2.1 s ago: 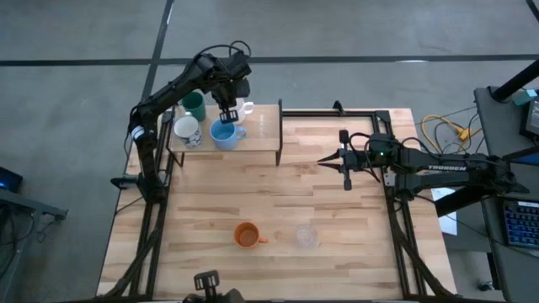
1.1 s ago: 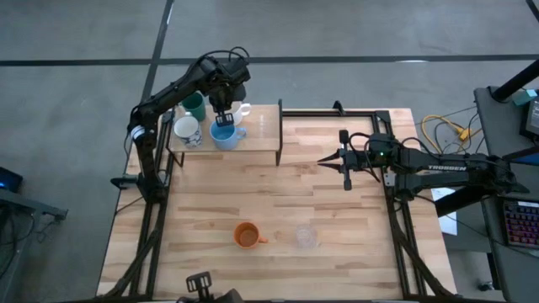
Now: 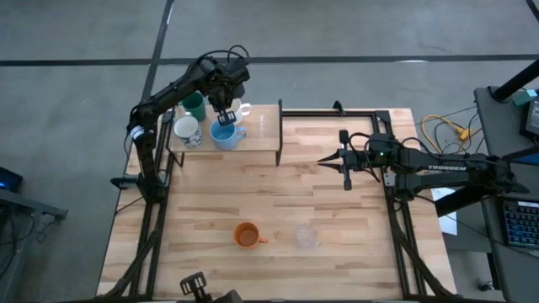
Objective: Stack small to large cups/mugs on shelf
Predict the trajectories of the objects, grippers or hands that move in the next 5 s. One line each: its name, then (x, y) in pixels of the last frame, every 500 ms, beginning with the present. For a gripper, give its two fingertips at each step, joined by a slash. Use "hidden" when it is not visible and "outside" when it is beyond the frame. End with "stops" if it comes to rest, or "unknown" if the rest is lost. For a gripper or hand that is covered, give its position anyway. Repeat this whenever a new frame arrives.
robot's left gripper: (223, 105)/(223, 105) (222, 102)/(222, 102) (225, 102)/(225, 102) (225, 103)/(225, 103) (233, 107)/(233, 107) (240, 147)/(240, 147) (231, 165)/(231, 165) (214, 159)/(214, 159) (210, 159)/(210, 159) (205, 157)/(205, 157) (205, 157)/(205, 157)
robot's right gripper: (317, 163)/(317, 162) (317, 164)/(317, 162) (317, 163)/(317, 162) (317, 163)/(317, 162) (316, 165)/(316, 164) (306, 178)/(306, 177) (284, 177)/(284, 176) (261, 131)/(261, 130) (244, 110)/(244, 110) stops

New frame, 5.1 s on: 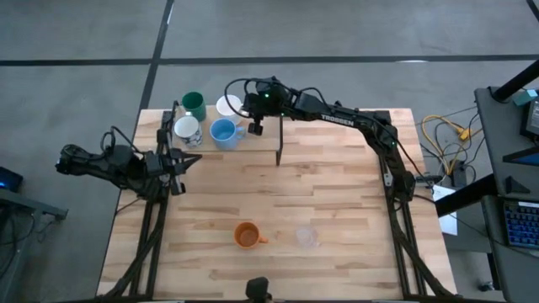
orange mug: (248, 235) (248, 235) (248, 235) (248, 235) (248, 235) (248, 235) (248, 235) (248, 235) (249, 234) (250, 234) (255, 207)
robot's left gripper: (205, 157)/(205, 157) (205, 157)/(205, 157) (210, 160)/(210, 160) (222, 175)/(222, 175) (228, 185)/(228, 185) (226, 183)/(226, 183) stops
robot's right gripper: (242, 109)/(242, 108) (241, 108)/(241, 107) (246, 119)/(246, 119) (269, 172)/(269, 172) (270, 212)/(270, 212) (251, 235)/(251, 235) (252, 252)/(248, 242) (251, 253)/(247, 243) (249, 250)/(247, 246) (251, 247)/(251, 246) (259, 218)/(258, 218)

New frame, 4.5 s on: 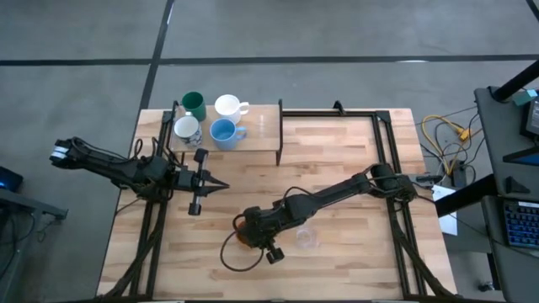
orange mug: (250, 234) (255, 207) (259, 171) (261, 150) (263, 140) (264, 137) stops
robot's right gripper: (251, 247)/(251, 246) (259, 218)/(258, 218) (258, 181)/(258, 181) (261, 159)/(261, 159) (262, 150)/(262, 149) (263, 144)/(263, 144) (263, 143)/(263, 143) (262, 144)/(262, 143) (262, 143)/(262, 143) (262, 143)/(261, 141) (259, 143)/(259, 136)

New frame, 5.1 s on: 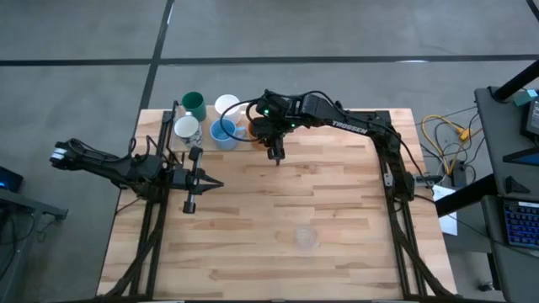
robot's left gripper: (221, 182)/(221, 182) (222, 183)/(222, 183) (224, 171)/(224, 171) (227, 164)/(227, 164) (232, 157)/(232, 157) (235, 151)/(235, 151) (232, 149)/(232, 149) (225, 133)/(227, 143) (225, 132)/(228, 147) stops
robot's right gripper: (260, 143)/(259, 136) (258, 142)/(256, 134) (273, 133)/(271, 126) (276, 132)/(274, 127) (282, 130)/(281, 126) (287, 135)/(286, 130) (284, 136)/(284, 126) stops

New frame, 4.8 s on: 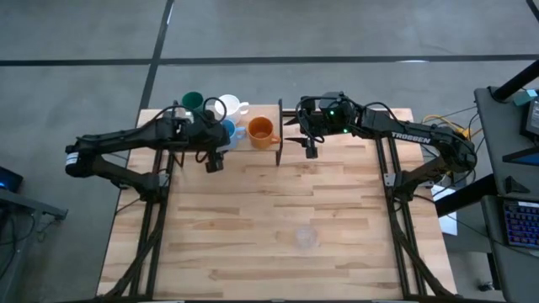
orange mug: (263, 134) (263, 134) (263, 134) (263, 134) (263, 134) (263, 134) (262, 134) (256, 134) (250, 134) stops
light blue mug: (226, 134) (226, 133) (226, 132) (227, 131) (221, 122) (215, 112) (210, 104) stops
robot's left gripper: (226, 133)/(228, 148) (226, 136)/(228, 146) (227, 139)/(227, 143) (230, 139)/(230, 140) (220, 127)/(220, 127) (212, 115)/(212, 115) (211, 114)/(211, 114) stops
robot's right gripper: (285, 138)/(284, 126) (285, 138)/(284, 126) (285, 139)/(284, 127) (284, 137)/(284, 125) (269, 140)/(268, 129) (263, 141)/(262, 135) (262, 142)/(262, 142) (250, 140)/(250, 139) (248, 141)/(247, 139) (247, 143)/(245, 135) (257, 136)/(256, 128)

